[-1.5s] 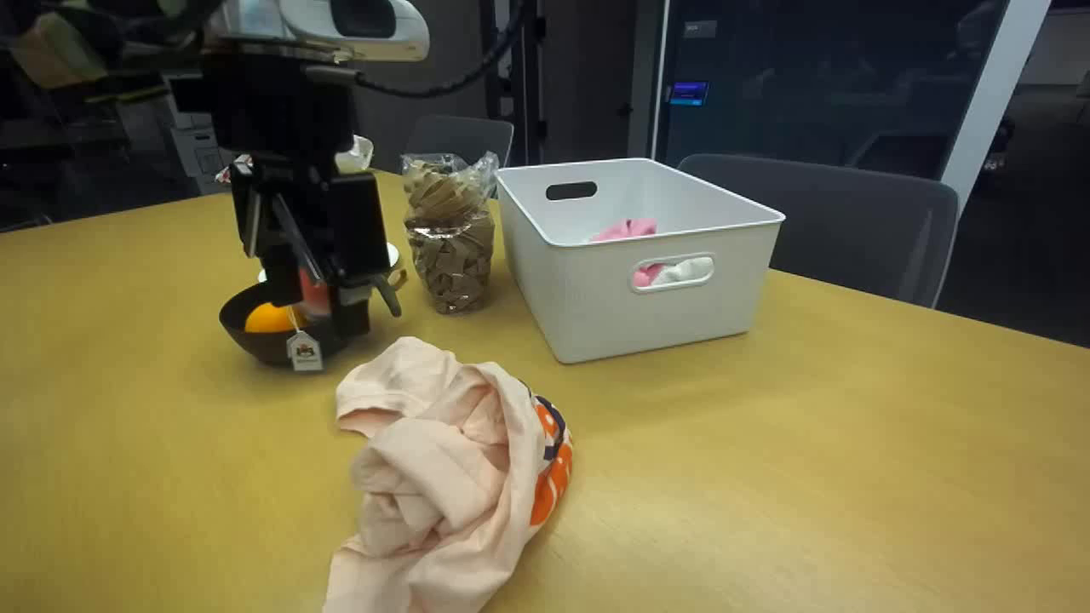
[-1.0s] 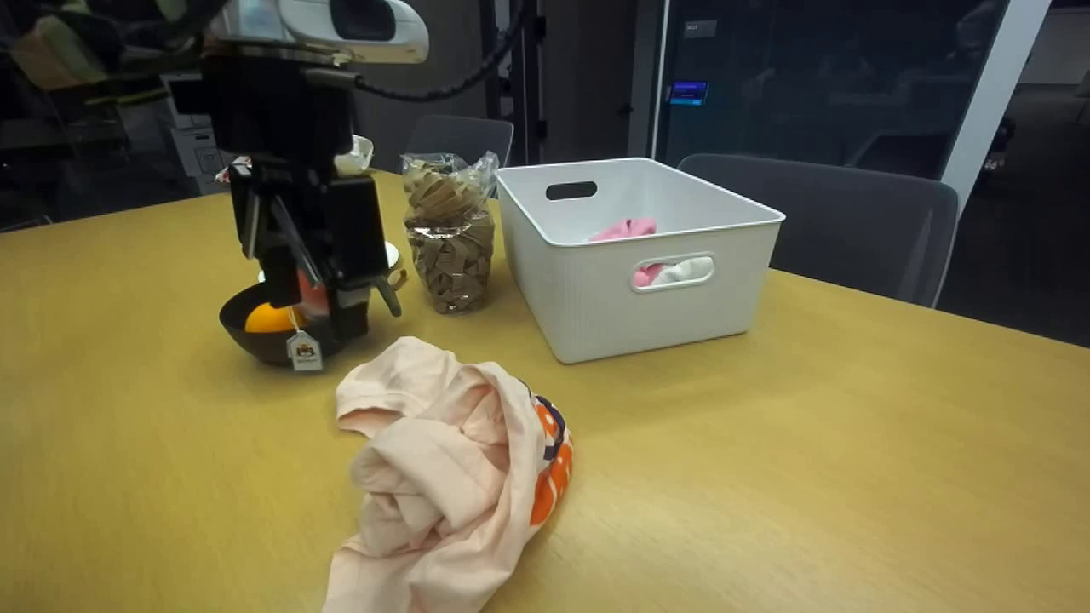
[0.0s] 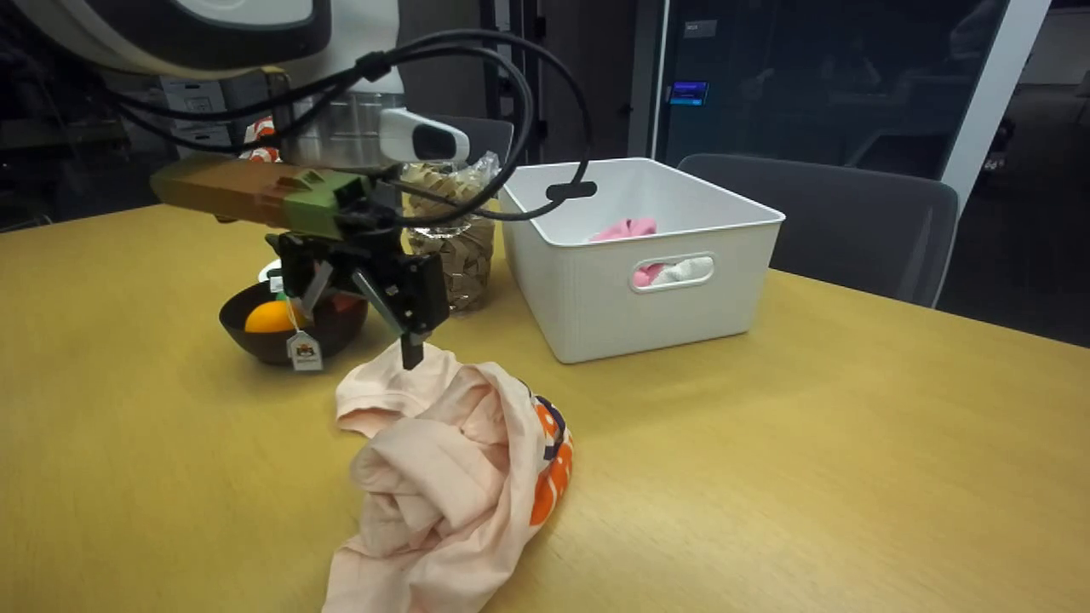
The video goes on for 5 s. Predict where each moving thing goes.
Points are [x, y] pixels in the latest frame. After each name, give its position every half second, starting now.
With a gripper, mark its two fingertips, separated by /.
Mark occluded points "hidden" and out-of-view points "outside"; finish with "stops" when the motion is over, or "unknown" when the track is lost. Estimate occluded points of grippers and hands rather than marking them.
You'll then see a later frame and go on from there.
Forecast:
peach printed t-shirt: [450, 477] [450, 477] [450, 477] [450, 479] [454, 492] [458, 505] [467, 528] [475, 540] [490, 528] [564, 541] hidden
gripper: [338, 362]/[252, 350] [397, 371]/[312, 378] [401, 391]/[315, 398] [395, 406]/[302, 419] [408, 429]/[322, 449] [415, 450]/[372, 462] [404, 483]/[393, 485] [406, 479]/[389, 478] [455, 424]/[438, 419] [551, 442]/[535, 438] [653, 599]/[638, 586]

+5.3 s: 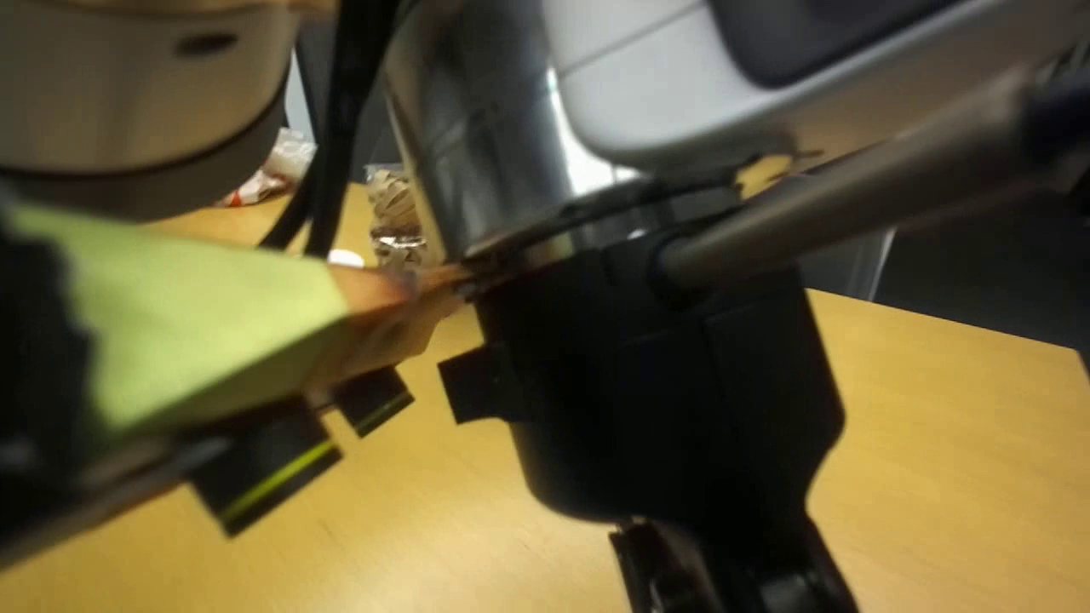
gripper: outside outside [603, 396]/[602, 392] [628, 377]/[624, 363] [584, 381]/[563, 346] [506, 416]/[470, 378] [475, 524]/[436, 468] [532, 556]/[480, 499] [561, 535]/[507, 477] [564, 557]/[524, 507] [546, 542]/[536, 528]

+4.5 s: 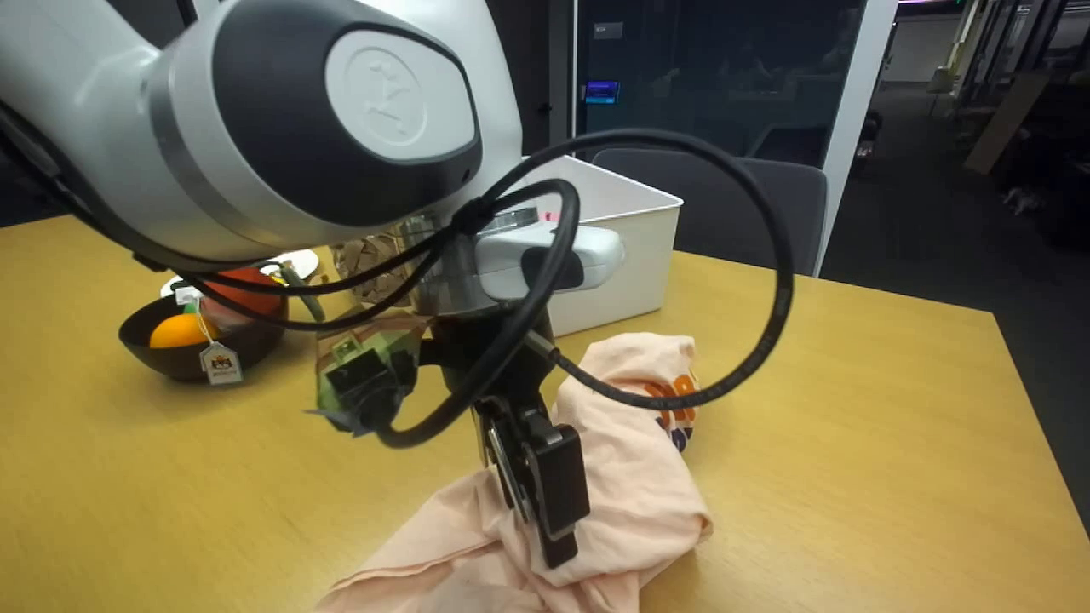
peach printed t-shirt: [562, 507] [559, 507] [556, 507] [554, 507] [554, 507] [554, 507] [554, 507] [530, 495] [490, 473] [454, 444] [435, 414]
gripper: [566, 556]/[523, 504] [547, 544]/[536, 529] [525, 467]/[513, 455] [459, 389]/[439, 373] [483, 466]/[440, 416] [530, 507]/[488, 441] [576, 542]/[537, 475] [563, 520]/[549, 496] [533, 483]/[526, 471] [466, 388]/[458, 375] [445, 331]/[432, 321]

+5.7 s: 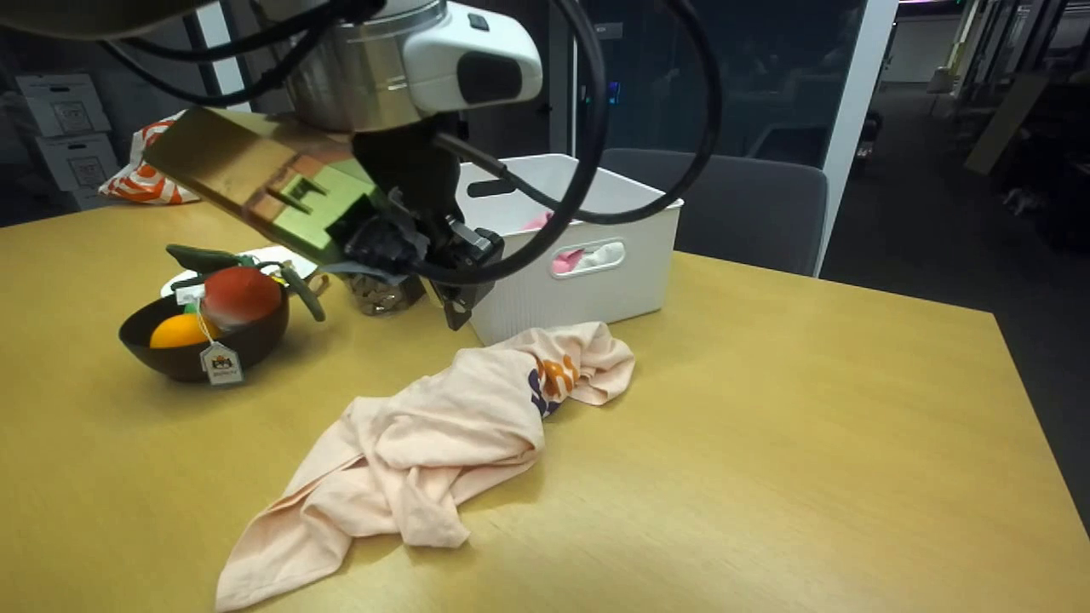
gripper: [461, 323]/[419, 301] [453, 352]/[376, 313] [437, 361]/[364, 346] [452, 376]/[388, 385] [452, 390]/[393, 402] [453, 391]/[399, 404] [467, 380]/[417, 396] [463, 384]/[427, 397] [449, 392]/[441, 395] [464, 386]/[454, 390] [505, 381]/[496, 383]

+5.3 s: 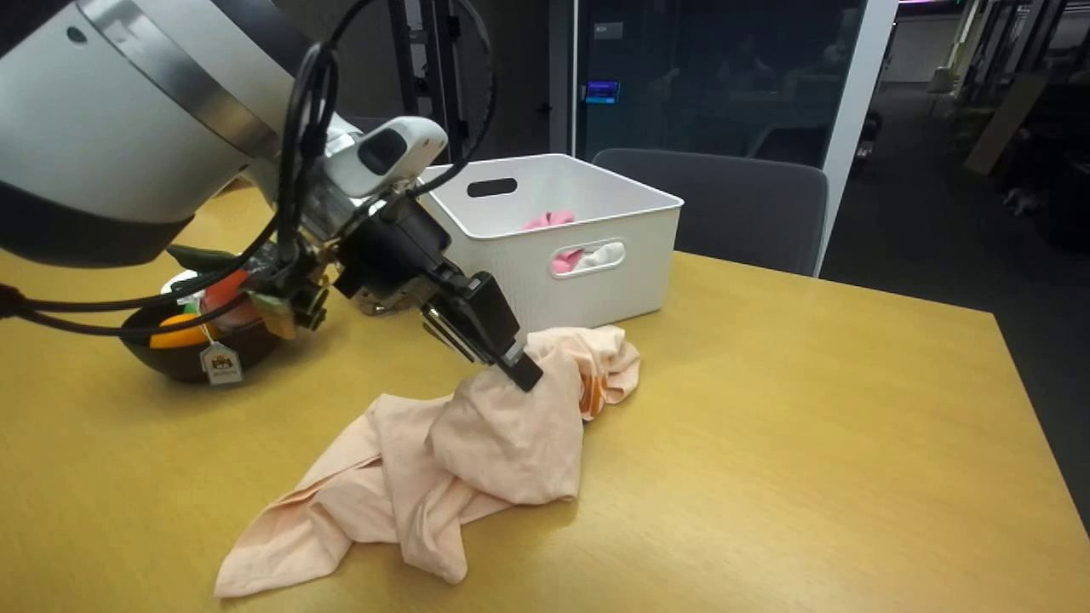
peach printed t-shirt: [446, 456] [451, 460] [467, 467] [506, 465] [532, 469] stops
gripper: [535, 379]/[527, 380] [603, 364]/[595, 367] [668, 396]/[659, 399] [731, 397]/[722, 398] [752, 390]/[739, 384] [686, 376]/[663, 346] [598, 386]/[598, 333] [569, 367]/[589, 306] [562, 387]/[595, 325] [585, 396]/[607, 351] [595, 390]/[599, 382]

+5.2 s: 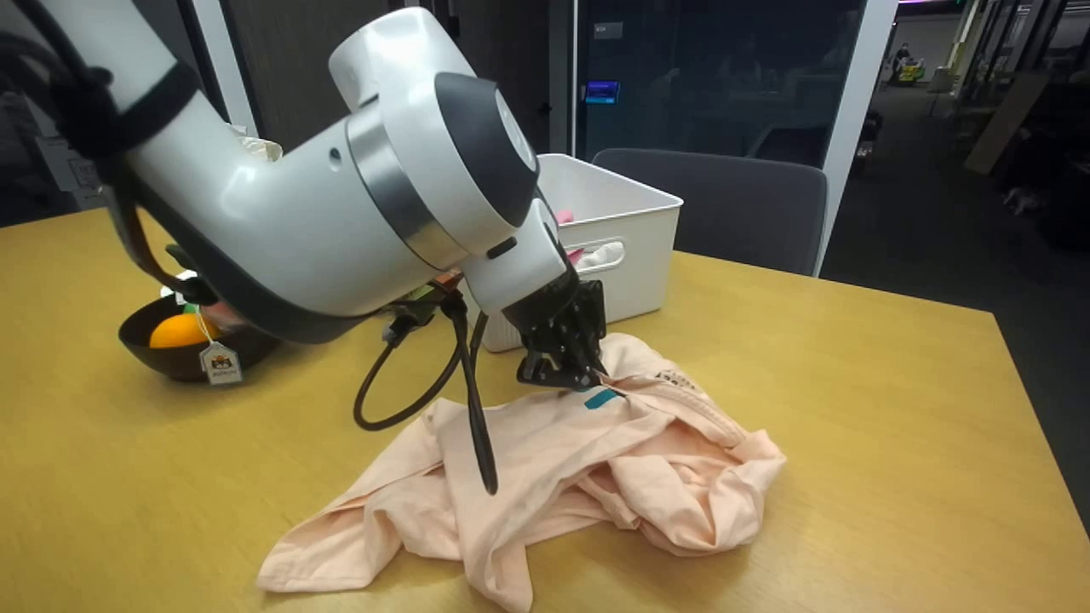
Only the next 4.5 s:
gripper: [596, 391]/[600, 383] [608, 359]/[610, 350] [626, 325]/[628, 315] [652, 289]/[652, 281] [716, 282]/[716, 276] [726, 283]/[724, 257] [658, 316]/[650, 271] [574, 403]/[563, 353] [585, 394]/[568, 349] [577, 466]/[562, 402]

